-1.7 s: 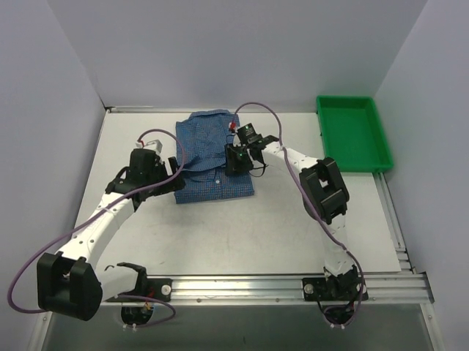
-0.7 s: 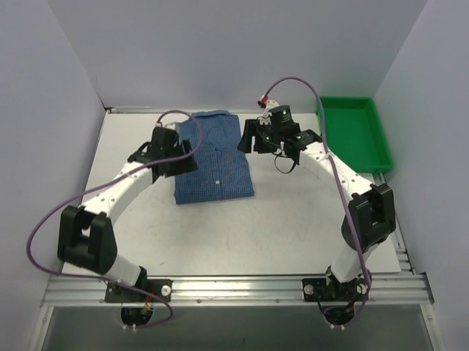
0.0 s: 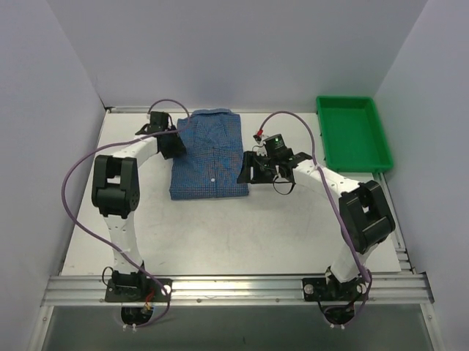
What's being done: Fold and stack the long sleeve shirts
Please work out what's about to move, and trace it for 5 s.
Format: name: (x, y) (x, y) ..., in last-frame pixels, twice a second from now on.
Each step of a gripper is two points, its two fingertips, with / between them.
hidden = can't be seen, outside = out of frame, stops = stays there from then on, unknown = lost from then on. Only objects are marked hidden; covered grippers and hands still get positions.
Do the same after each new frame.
blue checked long sleeve shirt: (210, 156) (210, 156) (210, 157) (209, 159) (208, 160) (208, 160) (210, 161) (204, 189) stops
robot's left gripper: (176, 154)/(186, 150) (188, 166)/(198, 160) (189, 192)/(194, 186) (180, 196)/(188, 190) (178, 203)/(182, 198) (177, 195)/(188, 188) (185, 201)/(190, 198) (190, 236)/(195, 233) (182, 196)/(190, 191) (175, 196)/(181, 188) (162, 165)/(177, 158)
robot's right gripper: (239, 181)/(249, 181) (222, 164)/(229, 166) (222, 183)/(227, 187) (218, 180)/(224, 183) (203, 196)/(208, 198) (227, 181)/(233, 183) (239, 201)/(242, 202) (255, 223)/(258, 223) (233, 173)/(240, 174) (223, 172)/(229, 175) (239, 190)/(244, 191)

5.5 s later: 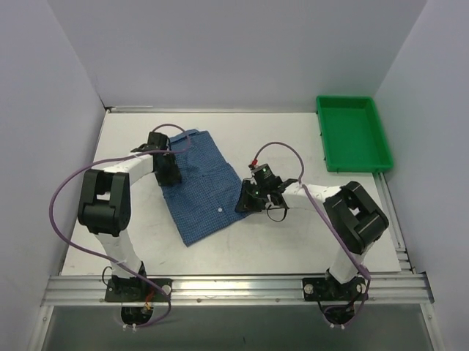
blue checked long sleeve shirt: (203, 187) (195, 197) stops
robot's left gripper: (172, 185)/(181, 181) (173, 215)/(184, 206) (196, 180)/(203, 177) (200, 190)/(202, 188) (201, 189)/(203, 187) (201, 188)/(204, 186) (201, 187)/(204, 185) (191, 178)/(197, 175) (208, 189)/(232, 192) (235, 219)/(251, 228) (240, 226)/(247, 230)
robot's right gripper: (237, 209)/(241, 210) (253, 172)/(257, 172) (237, 174)/(244, 177) (223, 191)/(227, 194) (210, 195)/(215, 197) (203, 209)/(207, 211) (211, 233)/(215, 234) (223, 226)/(229, 227) (274, 197)/(294, 203) (288, 207)/(307, 218) (285, 211)/(302, 222)

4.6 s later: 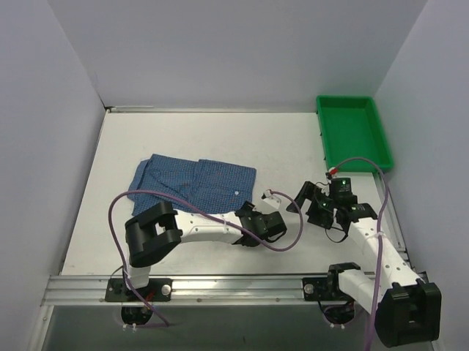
blue checked long sleeve shirt: (193, 197) (193, 197) (195, 197) (200, 200) (208, 203) (232, 205) (253, 204) (249, 208) (241, 208) (235, 208) (234, 207)
robot's left gripper: (239, 221)/(254, 230) (241, 229)/(242, 229) (245, 225)/(245, 225) (251, 227)/(251, 227) (255, 229)/(259, 230) (212, 195)/(229, 195) (186, 212)/(199, 209) (202, 216)/(207, 214) (202, 220)/(205, 218) stops
robot's right gripper: (288, 209)/(307, 220) (282, 209)/(299, 221) (258, 201)/(271, 213) (238, 198)/(248, 209) (245, 207)/(246, 208) (271, 201)/(272, 202) (289, 188)/(290, 188) (281, 182)/(282, 182) (250, 186)/(250, 185) (226, 204)/(229, 202) (215, 213)/(220, 209)

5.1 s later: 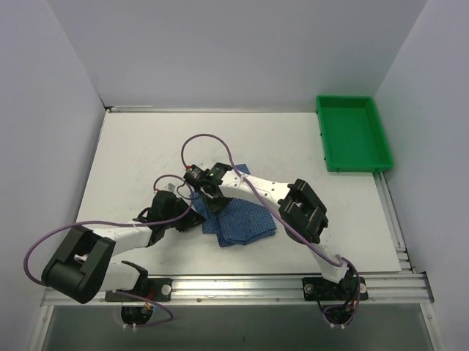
robot's left gripper: (202, 221)/(204, 219) (202, 221)/(204, 219) (191, 219)/(199, 213) (207, 216)/(217, 211) (219, 241)/(224, 239) (215, 229)/(223, 225) (212, 179)/(218, 175) (200, 186)/(205, 181) (215, 188)/(220, 184) (209, 205)/(213, 202) (226, 217)/(233, 216)
robot's right gripper: (217, 210)/(219, 209) (215, 204)/(216, 204) (207, 206)/(220, 200) (240, 200)/(250, 200) (247, 220)/(253, 221) (247, 212)/(252, 213) (227, 159)/(232, 162) (233, 166)/(237, 170) (230, 167)/(235, 171) (238, 183)/(243, 186) (242, 202)/(247, 204)

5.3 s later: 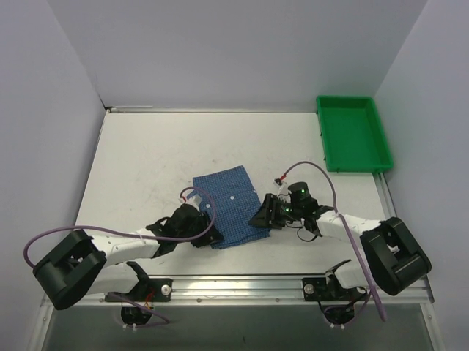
blue checked long sleeve shirt: (229, 208) (229, 208) (229, 207) (220, 209) (218, 209) (218, 209) (213, 202) (210, 198) stops
robot's left gripper: (217, 240)/(223, 238) (210, 232)/(219, 228) (201, 225)/(209, 222) (186, 182)/(196, 179) (172, 190)/(188, 183) (181, 230)/(194, 223) (181, 210)/(181, 210) (179, 188)/(204, 187) (230, 208)/(250, 224) (239, 213)/(249, 226) (240, 221)/(240, 221)
robot's right gripper: (250, 223)/(255, 225) (265, 214)/(272, 215) (264, 229)/(268, 229) (206, 241)/(208, 240) (240, 199)/(247, 199) (257, 208)/(264, 209) (247, 217)/(251, 218) (259, 205)/(273, 209) (286, 209)/(302, 220) (289, 213)/(307, 224) (284, 209)/(299, 222)

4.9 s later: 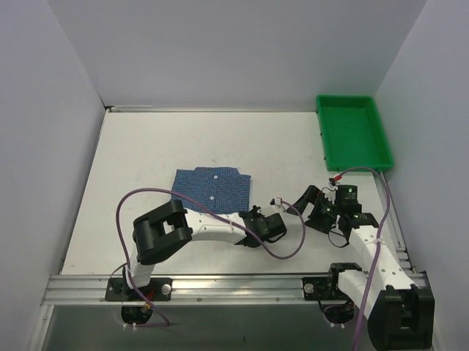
blue checked long sleeve shirt: (210, 197) (210, 199) (210, 200) (214, 202) (245, 194) (288, 184) (305, 184) (274, 194) (263, 203) (261, 206) (260, 207)
robot's left gripper: (241, 220)/(241, 220) (240, 218)/(240, 218) (242, 220)/(242, 220) (245, 220)/(246, 221) (224, 195)/(243, 199) (148, 186)/(169, 183) (147, 194)/(168, 191) (141, 192)/(162, 188) (133, 190)/(155, 185) (144, 188)/(164, 181) (192, 205)/(208, 198)
robot's right gripper: (287, 211)/(304, 223) (255, 201)/(267, 215) (230, 195)/(240, 208) (229, 202)/(231, 204) (249, 199)/(250, 200) (295, 169)/(296, 169) (314, 154)/(315, 154) (247, 200)/(248, 199) (236, 214)/(242, 207) (211, 207)/(226, 196) (247, 206)/(258, 203)

